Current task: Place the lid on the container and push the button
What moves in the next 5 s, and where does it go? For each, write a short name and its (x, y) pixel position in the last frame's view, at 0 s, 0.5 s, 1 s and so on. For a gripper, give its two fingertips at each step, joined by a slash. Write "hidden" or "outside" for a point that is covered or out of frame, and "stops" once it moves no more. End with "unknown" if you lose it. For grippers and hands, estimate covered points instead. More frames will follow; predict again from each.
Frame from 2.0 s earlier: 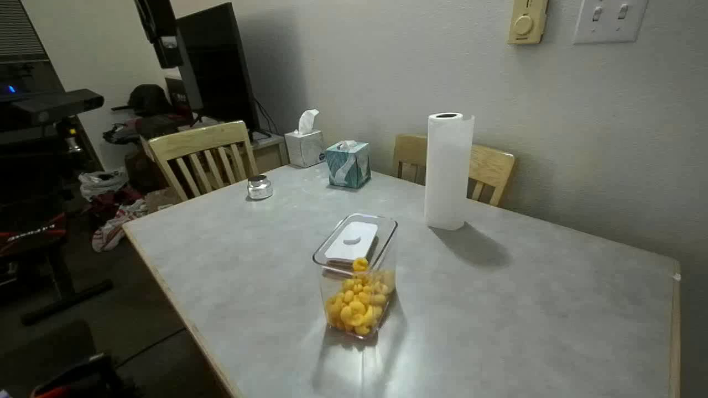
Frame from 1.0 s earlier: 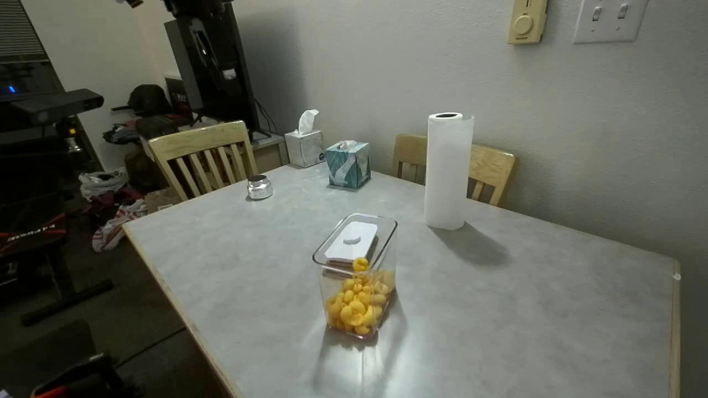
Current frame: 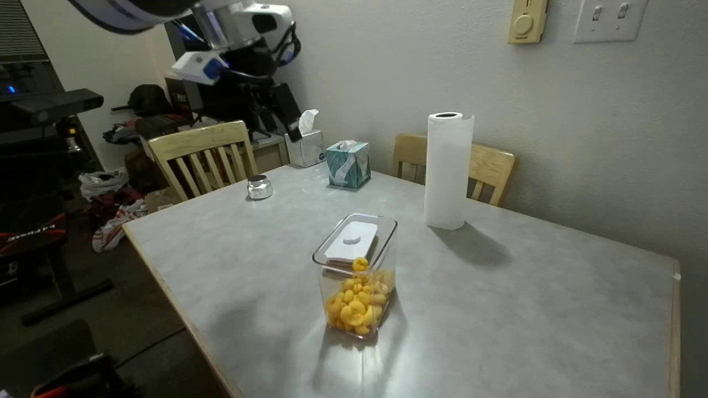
gripper: (297, 138)/(274, 130) (320, 163)/(293, 155) (320, 170)/(291, 162) (337, 185)/(307, 177) (351, 201)/(322, 192) (352, 211)/(322, 203) (351, 218)/(322, 209) (357, 233)/(327, 224) (375, 225)/(343, 220) (373, 228)/(340, 224) (372, 237)/(338, 232)

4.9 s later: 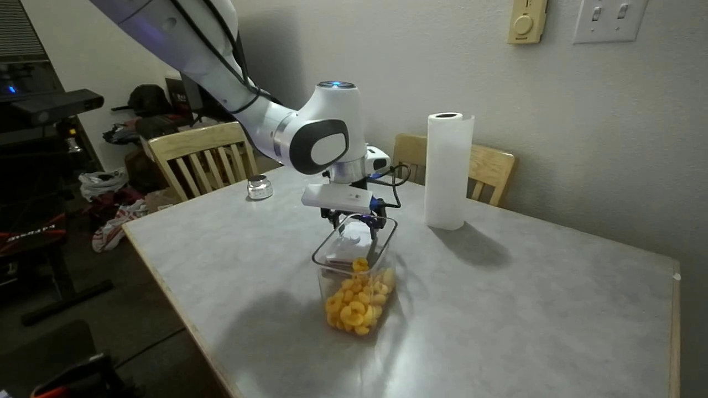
white lid with round button: (352, 242) (352, 242) (353, 241) (357, 238) (352, 210) (347, 181) (342, 190) (349, 211) (364, 219) (364, 223) (355, 232)
gripper: (372, 236)/(338, 231) (369, 239)/(336, 235) (361, 237)/(342, 234) (365, 235)/(346, 232) (364, 199)/(345, 196) (359, 175)/(338, 171) (360, 184)/(336, 178) (366, 208)/(338, 202) (382, 216)/(355, 212) (382, 219)/(354, 215) (375, 224)/(347, 219)

